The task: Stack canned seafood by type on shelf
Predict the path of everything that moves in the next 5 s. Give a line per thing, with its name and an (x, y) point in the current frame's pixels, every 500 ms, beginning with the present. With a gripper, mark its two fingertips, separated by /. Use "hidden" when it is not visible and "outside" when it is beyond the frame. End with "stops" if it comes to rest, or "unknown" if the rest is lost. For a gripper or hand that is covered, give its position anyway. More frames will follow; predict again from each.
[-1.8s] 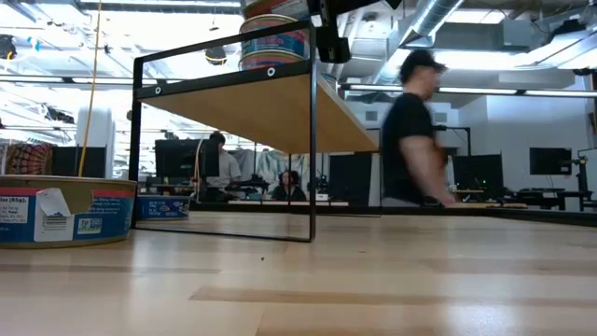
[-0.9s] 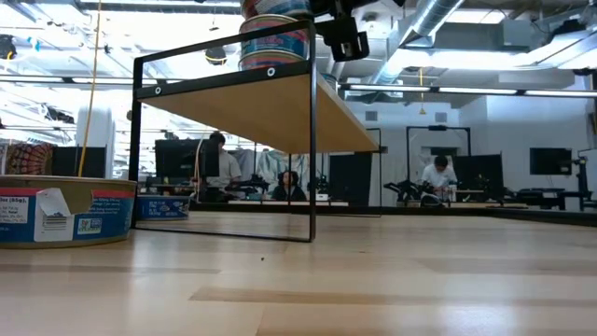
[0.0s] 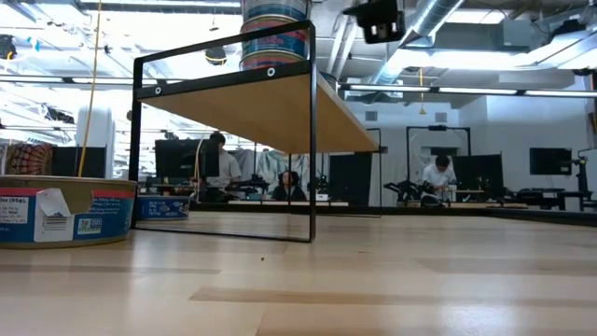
robot's left gripper: outside (118, 11)/outside (45, 47)/outside (28, 135)/outside (90, 159)/(89, 160) (103, 156)/(107, 164) (139, 147)/(152, 148) (148, 174)/(162, 177) (138, 183)/(154, 187) (142, 190)/(155, 192) (152, 187)/(159, 188)
robot's right gripper: outside/(346, 12) (412, 66)/(419, 98) (404, 129)/(409, 150) (368, 107)/(376, 127) (365, 133)/(371, 147) (370, 136)/(376, 149) (373, 140)/(378, 152) (365, 66)/(369, 86) (356, 66)/(362, 82) stops

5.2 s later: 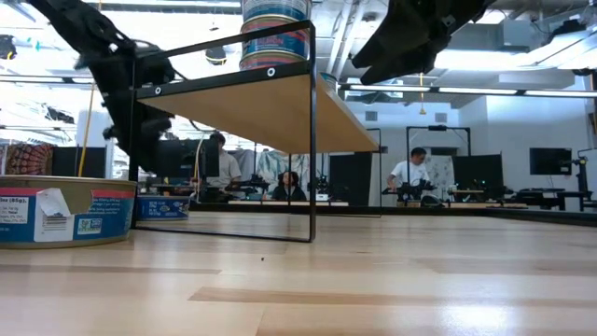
robot's left gripper: (153, 168)/(158, 169) (151, 166)/(154, 168) (143, 195)/(144, 197) (138, 181)/(142, 183) (135, 174)/(135, 175) (146, 171)/(144, 176) (148, 192)/(146, 197) (175, 185)/(176, 192) (143, 176)/(143, 181) (153, 188)/(150, 200) (148, 174)/(146, 185)

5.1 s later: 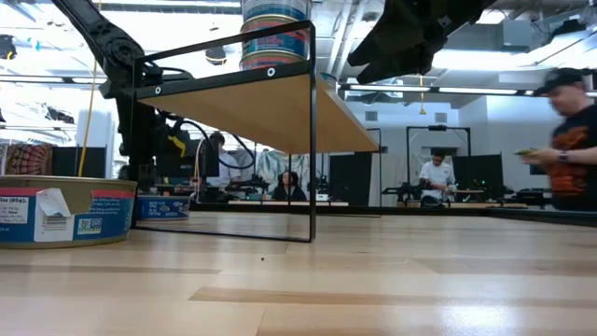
silver round can with green label: hidden hidden hidden (152, 192) (151, 192) (148, 192) (145, 192) (138, 190) (139, 194) (144, 187) (166, 161)
robot's left gripper: (149, 175)/(148, 185) (139, 200)/(137, 207) (133, 211)/(133, 211) (139, 183)/(139, 183) (162, 158)/(151, 169) (169, 157)/(150, 169) (165, 176)/(144, 185) (166, 161)/(152, 168) (152, 179)/(137, 185) (141, 184)/(128, 188) (179, 143)/(177, 144)

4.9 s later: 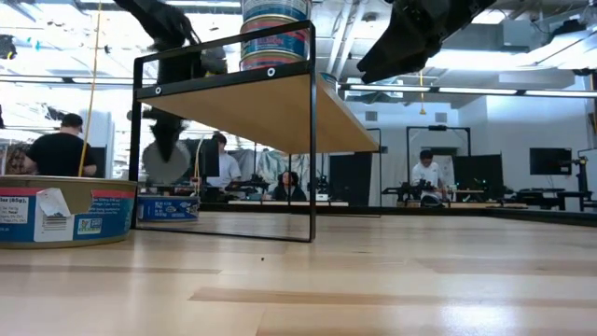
robot's left gripper: (168, 156)/(165, 158) (221, 88)/(225, 83) (278, 79)/(280, 67) (291, 98)/(293, 86) (300, 95)/(303, 82) (308, 92)/(312, 74) (309, 90)/(311, 83) (306, 92)/(307, 89) (307, 93)/(308, 90) (308, 92)/(309, 89) (303, 86)/(304, 82)
robot's right gripper: (360, 69)/(363, 81) (361, 54)/(367, 67) (383, 53)/(392, 66) stops

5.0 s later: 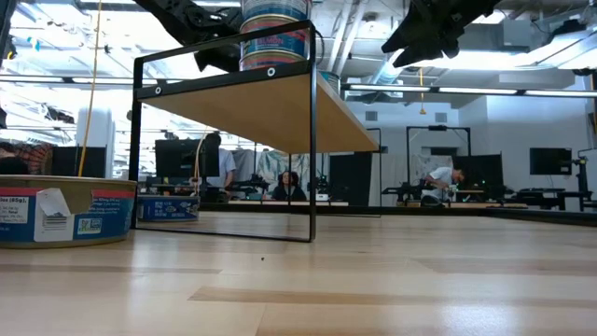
robot's left gripper: (303, 86)/(304, 82) (285, 91)/(287, 82) (298, 82)/(299, 69) (297, 89)/(299, 81) (298, 88)/(300, 77) (301, 84)/(305, 70) (282, 71)/(293, 55) (282, 85)/(297, 69) (281, 89)/(298, 76) (287, 104)/(303, 91) (290, 104)/(302, 95)
robot's right gripper: (383, 52)/(392, 66) (384, 58)/(394, 71) (379, 64)/(389, 76) (375, 71)/(385, 82) (376, 65)/(386, 76) (376, 66)/(386, 76) (375, 64)/(386, 75) (388, 81)/(400, 87) stops

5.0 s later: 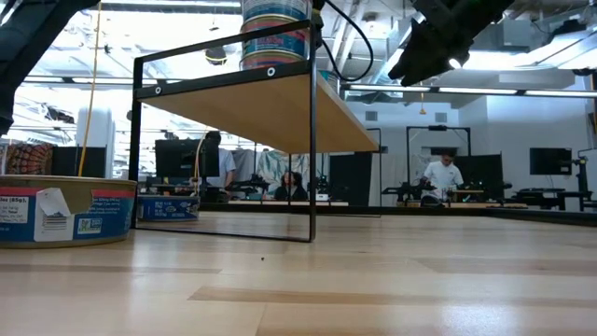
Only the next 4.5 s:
robot's left gripper: (290, 104)/(302, 95) (295, 102)/(304, 93) (298, 92)/(305, 84) (312, 86)/(318, 77) (332, 94)/(337, 82) (337, 97)/(343, 83) (332, 103)/(340, 90) (327, 107)/(334, 93) (322, 113)/(332, 94) (320, 113)/(325, 105)

